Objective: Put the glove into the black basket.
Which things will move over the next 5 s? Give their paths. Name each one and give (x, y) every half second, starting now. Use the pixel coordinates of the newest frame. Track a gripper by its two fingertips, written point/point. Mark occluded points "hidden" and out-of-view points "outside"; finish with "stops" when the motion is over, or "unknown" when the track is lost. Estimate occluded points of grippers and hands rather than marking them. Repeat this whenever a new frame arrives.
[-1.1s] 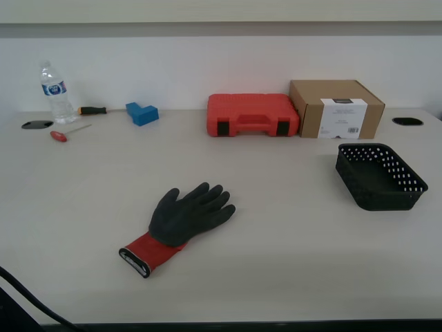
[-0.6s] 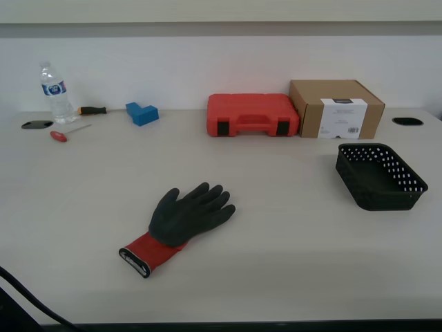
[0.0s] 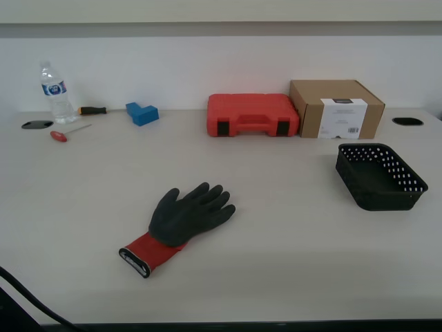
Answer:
black glove with red cuff: (180, 225) (180, 225) (180, 225) (180, 225) (182, 224) (189, 221) (196, 219) (203, 215) (200, 182) (279, 118) (372, 124)
robot's right gripper: outside outside (230, 48)/(230, 48) (188, 153)/(188, 153) (188, 208)/(188, 208) (182, 217)/(199, 210) (199, 215)/(215, 203) (212, 217)/(213, 217) (202, 163)/(202, 162) (291, 99)/(291, 99) (394, 107)/(395, 107)

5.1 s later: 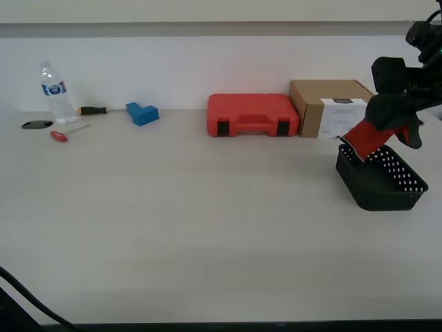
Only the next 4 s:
black glove with red cuff: (384, 125) (367, 171) (360, 177) (356, 175) stops
robot's right gripper: (399, 110)/(400, 110) (383, 158)/(384, 158) (367, 168)/(375, 171) (365, 142)/(384, 147) (367, 121)/(384, 125) stops

